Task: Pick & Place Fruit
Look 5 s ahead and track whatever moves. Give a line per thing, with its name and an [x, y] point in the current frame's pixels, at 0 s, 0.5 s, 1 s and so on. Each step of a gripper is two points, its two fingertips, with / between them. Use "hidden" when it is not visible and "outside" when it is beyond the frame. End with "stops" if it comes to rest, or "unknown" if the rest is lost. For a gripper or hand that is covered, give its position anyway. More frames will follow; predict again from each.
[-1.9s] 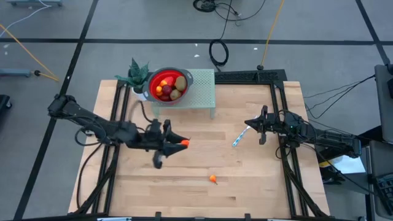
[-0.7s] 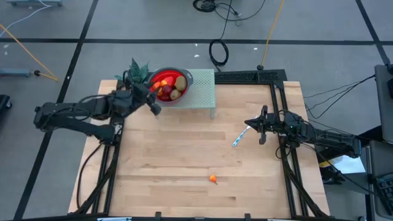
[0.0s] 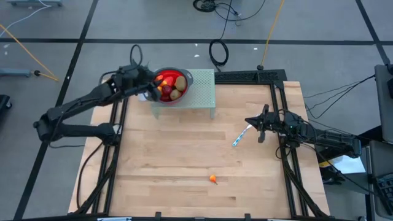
robot's left gripper: [160, 76]/[163, 79] [158, 73]/[161, 76] [156, 77]/[160, 79] [156, 78]/[159, 80] [155, 77]/[160, 81] [156, 71]/[161, 74] [156, 82]/[156, 82] [156, 96]/[157, 96] [155, 109]/[155, 110] [146, 114]/[146, 115] [136, 118]/[136, 118]
robot's right gripper: [244, 121]/[244, 121] [245, 121]/[245, 121] [245, 121]/[245, 121] [245, 121]/[245, 121] [245, 121]/[245, 121] [244, 121]/[244, 121] [244, 121]/[245, 121] [244, 127]/[244, 127] [245, 129]/[245, 129] [242, 128]/[242, 128] [231, 131]/[231, 131]

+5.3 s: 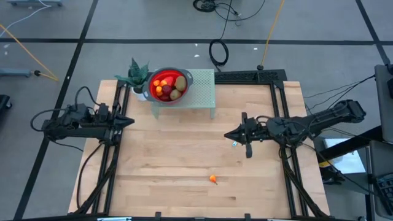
robot's left gripper: [135, 121]/[135, 121] [138, 122]/[138, 122] [147, 127]/[147, 128] [150, 129]/[150, 130] stops
robot's right gripper: [225, 135]/[225, 135] [211, 150]/[211, 150] [202, 160]/[202, 160] [201, 181]/[201, 181] [208, 183]/[208, 183] [210, 182]/[211, 180] [207, 185]/[209, 179] [205, 184]/[208, 178] [209, 186]/[212, 178] stops

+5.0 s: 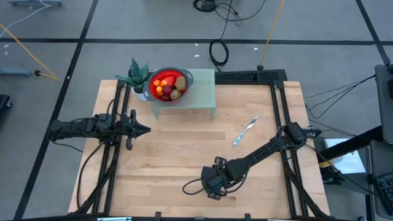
robot's right gripper: [210, 183]/[212, 175] [210, 183]/[212, 175] [208, 182]/[209, 174] [210, 181]/[212, 172] [219, 194]/[218, 187] [219, 196]/[219, 188] [221, 198]/[221, 190] [222, 197]/[222, 190] [220, 192]/[220, 188] [217, 187]/[217, 183] [199, 172]/[200, 167]

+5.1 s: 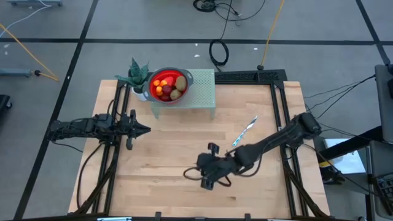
small orange fruit: hidden [187, 149] [180, 141] [195, 142] [209, 142] [184, 120] [182, 88] [180, 81] [179, 84] [180, 88] [181, 89]
robot's right gripper: [196, 168]/[197, 163] [183, 151]/[184, 146] [178, 142]/[178, 137] [188, 143]/[184, 138] [220, 146]/[214, 141] [184, 123]/[181, 118] [178, 87]/[180, 81] [179, 75]/[181, 70] [175, 84]/[176, 80] [176, 89]/[178, 85] [176, 89]/[178, 85]

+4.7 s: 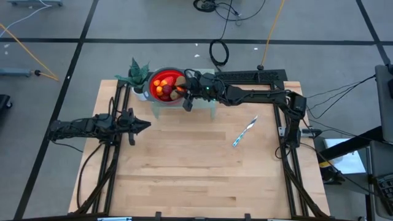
robot's right gripper: [176, 89]/[178, 85] [176, 89]/[178, 85] [176, 89]/[178, 85] [175, 90]/[178, 82] [184, 92]/[186, 86] [195, 109]/[195, 109] [209, 125]/[210, 124] [228, 135]/[228, 134] [231, 136]/[232, 136] [240, 133]/[242, 134] [241, 138]/[243, 139]

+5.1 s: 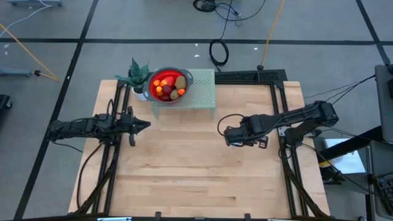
knife with blue patterned handle: [244, 131] [244, 131] [244, 131] [244, 131] [245, 131] [245, 130] [238, 119] [230, 109] [220, 96] [226, 90] [226, 87]
robot's right gripper: [242, 139]/[244, 139] [244, 137]/[251, 140] [239, 134]/[247, 139] [235, 134]/[242, 139] [237, 136]/[242, 140] [240, 138]/[241, 139] [238, 134]/[239, 135] [231, 124]/[232, 125] [216, 106]/[217, 106] [219, 102]/[219, 101] [220, 99]/[220, 98]

